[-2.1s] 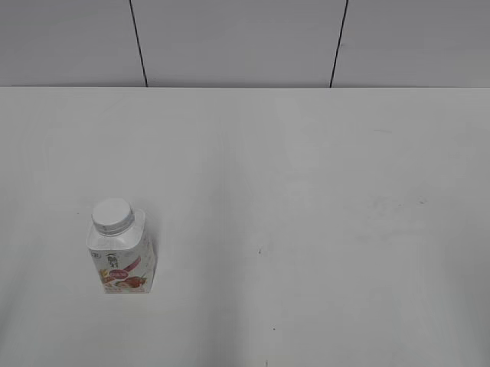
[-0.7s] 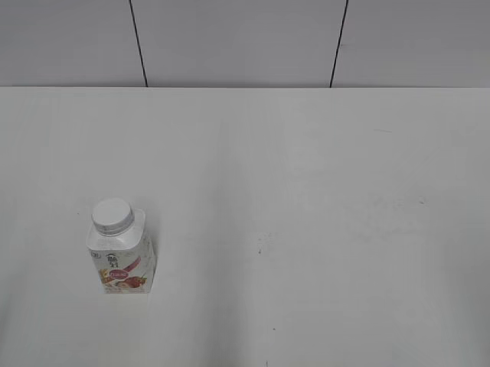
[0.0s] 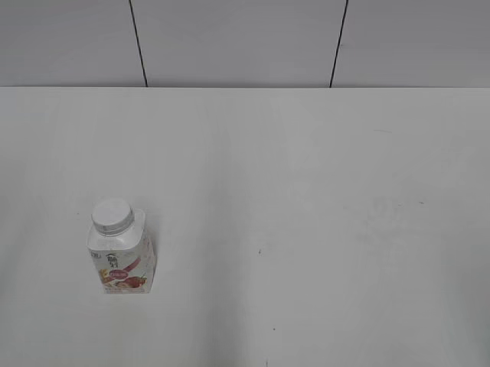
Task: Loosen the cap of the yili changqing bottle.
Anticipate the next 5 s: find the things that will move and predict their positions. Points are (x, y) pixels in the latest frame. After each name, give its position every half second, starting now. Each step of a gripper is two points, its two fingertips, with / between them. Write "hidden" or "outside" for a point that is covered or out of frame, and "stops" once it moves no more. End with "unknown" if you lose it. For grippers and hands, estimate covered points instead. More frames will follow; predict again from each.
robot's left gripper: outside outside outside (37, 126)/(68, 152) (34, 149)/(51, 178) (42, 190)/(47, 220) (56, 216)/(58, 246) (69, 233)/(68, 265) (89, 246)/(85, 280) stops

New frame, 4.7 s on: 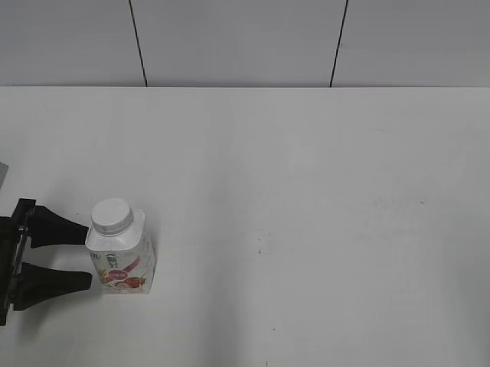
white yogurt bottle: (122, 247) (122, 247) (122, 247) (122, 247) (122, 247) (122, 247) (122, 247) (122, 247) (122, 247) (122, 247) (164, 219)
robot's left gripper: (92, 248)/(87, 281) (92, 248)/(87, 281) (92, 246)/(87, 279) (92, 246)/(87, 279) (93, 242)/(87, 284) (106, 240)/(98, 285) (124, 240)/(118, 282) (136, 245)/(130, 286) (139, 245)/(135, 281) (139, 248)/(135, 277) (167, 224)/(166, 251)

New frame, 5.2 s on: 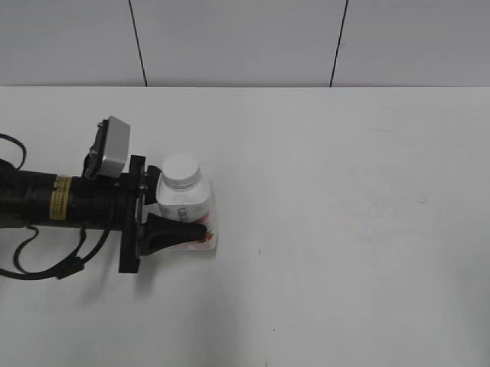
white yogurt bottle: (187, 203) (225, 175) (243, 184) (243, 189) (242, 194) stops
robot's left gripper: (204, 204)/(205, 230) (240, 177)/(244, 200) (257, 186)/(261, 209) (257, 192)/(261, 213) (252, 196)/(257, 218) stops

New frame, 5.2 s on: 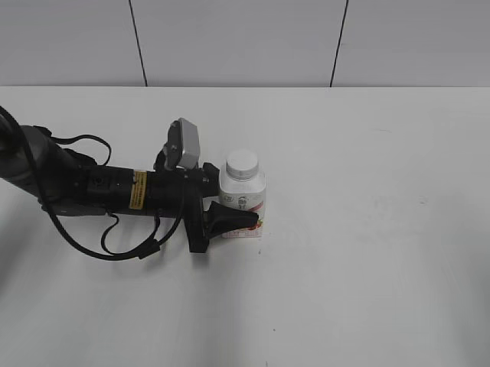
robot's right gripper: outside outside (407, 132)/(456, 145) (292, 129)/(334, 139) (240, 147)/(280, 154) (224, 160)/(264, 166) (216, 162)/(256, 167) (222, 162)/(256, 166) (223, 163)/(257, 166) (224, 164)/(258, 167) (226, 170)/(257, 171)

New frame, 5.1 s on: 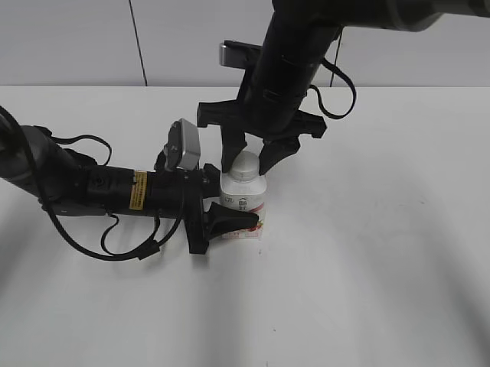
robot's right gripper: (227, 170)/(257, 171) (230, 176)/(255, 168) (238, 182)/(247, 162) (245, 183)/(242, 160) (245, 184)/(242, 161) (244, 190)/(240, 160) (235, 170)/(248, 143) (233, 165)/(268, 155) (220, 161)/(258, 156) (222, 159)/(261, 159) (216, 161)/(256, 162)

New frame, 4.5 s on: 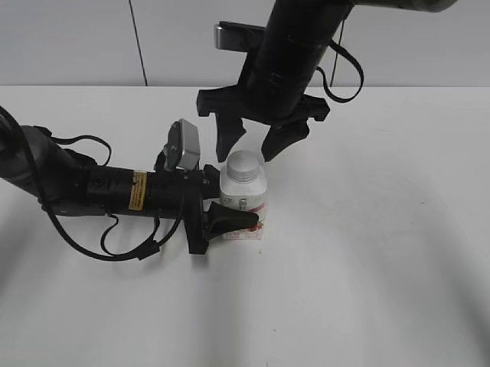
robot's right gripper: (222, 158)/(262, 158) (216, 161)/(256, 162) (221, 170)/(257, 172) (226, 172)/(256, 173) (230, 177)/(253, 166) (238, 181)/(246, 160) (241, 181)/(242, 158) (241, 181)/(242, 158) (239, 183)/(241, 154) (237, 176)/(242, 146) (229, 161)/(253, 140)

